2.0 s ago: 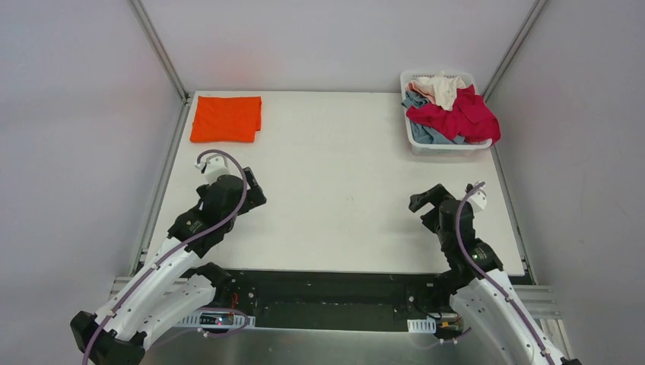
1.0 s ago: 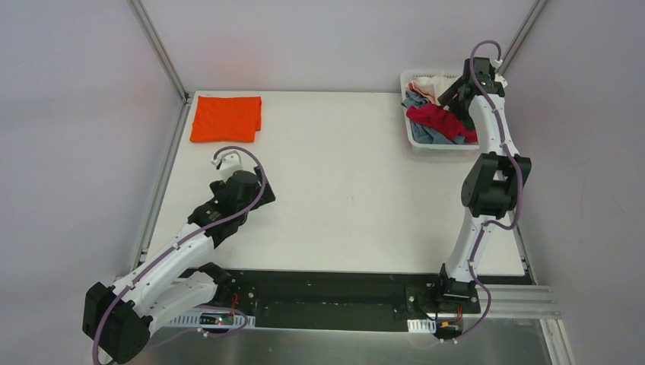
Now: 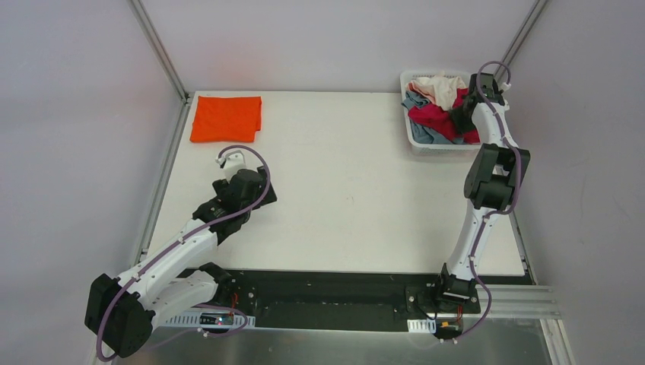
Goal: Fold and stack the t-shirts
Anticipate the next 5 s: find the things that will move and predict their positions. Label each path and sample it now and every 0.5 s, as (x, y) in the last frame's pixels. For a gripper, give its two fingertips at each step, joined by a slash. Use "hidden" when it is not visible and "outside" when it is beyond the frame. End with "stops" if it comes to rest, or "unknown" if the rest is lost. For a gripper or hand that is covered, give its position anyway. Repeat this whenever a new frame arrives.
red t-shirt: (457, 117) (455, 109) (448, 87) (404, 83) (342, 134) (334, 186) (348, 189) stops
left gripper: (243, 175)/(262, 166) (240, 174)/(259, 165) (235, 174)/(254, 165) (226, 181)/(245, 170) (218, 191)/(237, 179) (221, 192)/(240, 181) (240, 194)/(258, 186) (255, 198)/(270, 192) (267, 200)/(271, 198) stops
right gripper: (456, 117)/(460, 121) (464, 94)/(467, 99) (454, 65)/(457, 69) (396, 47)/(399, 52) (361, 79)/(364, 84) (391, 172)/(395, 178) (409, 189)/(424, 204) (411, 193)/(426, 208) (405, 195)/(421, 211) (399, 211)/(417, 226) (402, 220)/(408, 225)

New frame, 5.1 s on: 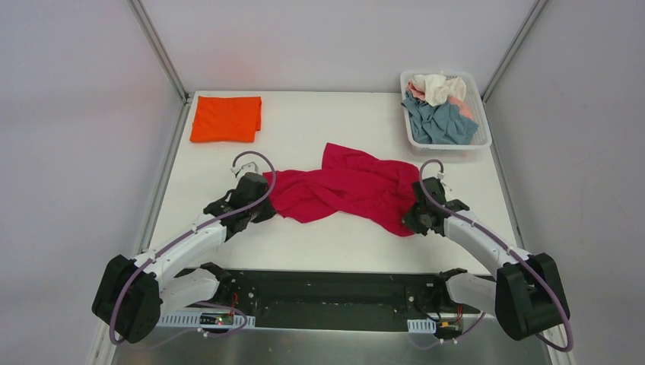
red t-shirt: (348, 189) (341, 174) (348, 172) (360, 196) (346, 201) (335, 203) (332, 195) stops
left gripper: (267, 201)/(270, 199) (252, 155)/(255, 155) (211, 125)/(215, 127) (168, 137)/(173, 141) (214, 143)/(218, 145) (249, 145)/(253, 145) (248, 136)/(256, 134) (241, 134)/(263, 123) (223, 178)/(243, 169) (214, 242)/(235, 223) (221, 247)/(235, 233)
right gripper: (403, 221)/(406, 224) (429, 170)/(431, 174) (466, 135)/(467, 140) (492, 146)/(491, 151) (438, 146)/(439, 150) (393, 142)/(395, 146) (380, 128)/(386, 133) (369, 127)/(386, 136) (381, 168)/(398, 178) (387, 202)/(405, 213) (390, 216)/(408, 226)

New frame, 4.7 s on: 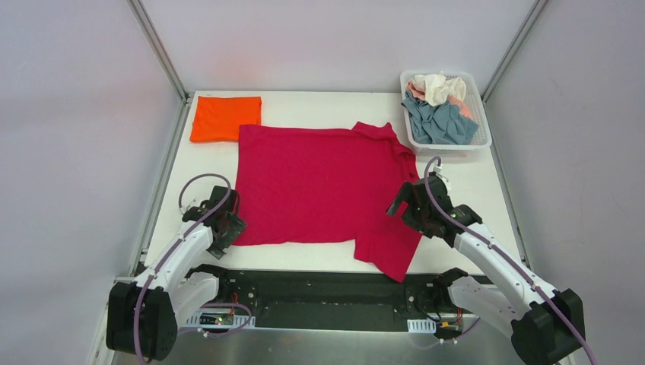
red t-shirt: (332, 192) (332, 192) (332, 192) (332, 192) (332, 192) (331, 187) (326, 166) (326, 157) (315, 196) (311, 208) (322, 200)
left gripper: (215, 256)/(235, 236) (226, 239)/(235, 231) (234, 230)/(237, 228) (235, 231)/(238, 229) (235, 231)/(238, 229) (234, 229)/(238, 227) (215, 166)/(219, 167) (174, 117)/(179, 119) (134, 131)/(140, 133) (158, 124)/(164, 126) (212, 135)/(216, 136)
right gripper: (389, 214)/(407, 224) (390, 219)/(408, 228) (389, 235)/(407, 244) (384, 259)/(404, 267) (388, 263)/(395, 266) (386, 239)/(390, 242) (409, 171)/(410, 176) (444, 116)/(444, 121) (479, 132)/(477, 138) (443, 118)/(442, 123) (405, 130)/(407, 134)

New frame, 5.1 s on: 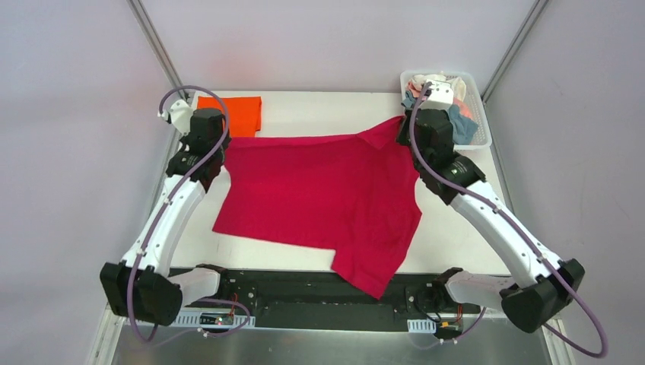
left gripper: (225, 140)/(229, 140) (238, 133)/(242, 133) (243, 122)/(248, 122) (244, 115)/(253, 110) (233, 105)/(252, 96) (231, 142)/(251, 132) (227, 165)/(247, 154) (223, 194)/(245, 178) (218, 223)/(243, 202) (222, 220)/(249, 198) (233, 210)/(262, 190)
right gripper: (399, 136)/(401, 140) (390, 128)/(393, 132) (378, 116)/(381, 120) (371, 108)/(377, 114) (360, 112)/(378, 120) (355, 145)/(373, 154) (353, 180)/(372, 187) (361, 201)/(380, 208) (369, 222)/(388, 229) (363, 196)/(381, 204) (352, 157)/(369, 168)

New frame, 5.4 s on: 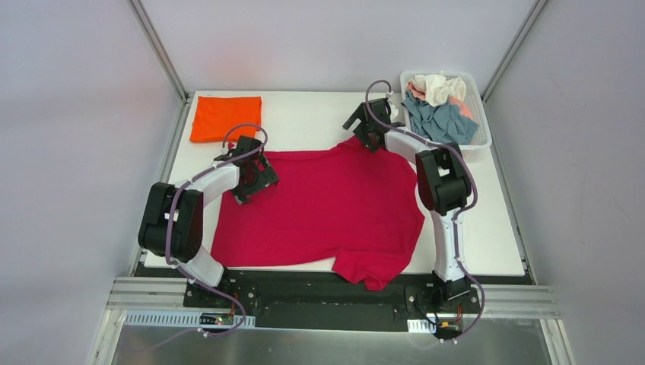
red t-shirt: (321, 209) (321, 204) (321, 202) (321, 202) (322, 200) (323, 197) stops
left gripper: (242, 203)/(272, 184) (241, 202)/(271, 183) (238, 201)/(269, 182) (238, 180)/(268, 161) (236, 169)/(266, 150) (232, 163)/(263, 144) (228, 158)/(259, 138) (213, 216)/(240, 193) (207, 257)/(228, 233) (214, 254)/(230, 233) (223, 240)/(230, 231)
right gripper: (345, 127)/(360, 140) (342, 101)/(355, 118) (345, 98)/(360, 111) (354, 132)/(372, 139) (358, 138)/(376, 143) (361, 136)/(379, 141) (364, 133)/(382, 138) (362, 172)/(380, 175) (362, 196)/(380, 199) (365, 195)/(382, 200) (360, 220)/(379, 222)

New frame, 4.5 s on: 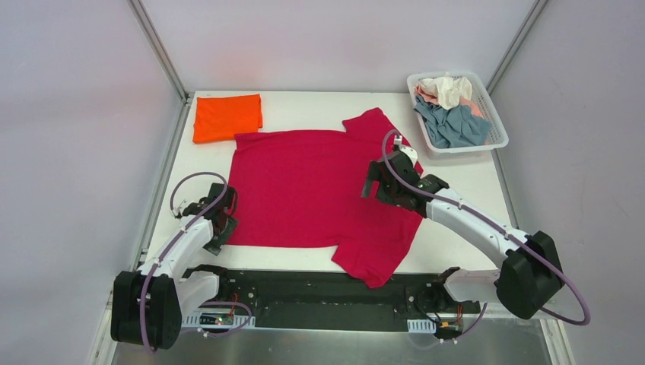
red t-shirt: (324, 194) (326, 194) (326, 194) (326, 194) (326, 194) (326, 194) (327, 201) (328, 200) (329, 191) (327, 184) (326, 180)
left gripper: (215, 253)/(231, 233) (223, 239)/(230, 231) (227, 233)/(230, 230) (227, 234)/(230, 230) (226, 235)/(229, 232) (224, 237)/(227, 234) (222, 247)/(225, 244) (223, 235)/(226, 232) (225, 217)/(228, 214) (226, 206)/(229, 203) (227, 201)/(230, 198)
right gripper: (365, 196)/(382, 201) (360, 222)/(378, 223) (359, 270)/(379, 265) (368, 279)/(379, 276) (375, 278)/(380, 278) (379, 277)/(383, 278) (387, 285)/(391, 286) (384, 267)/(387, 269) (384, 234)/(387, 236) (384, 214)/(387, 216) (384, 203)/(387, 205)

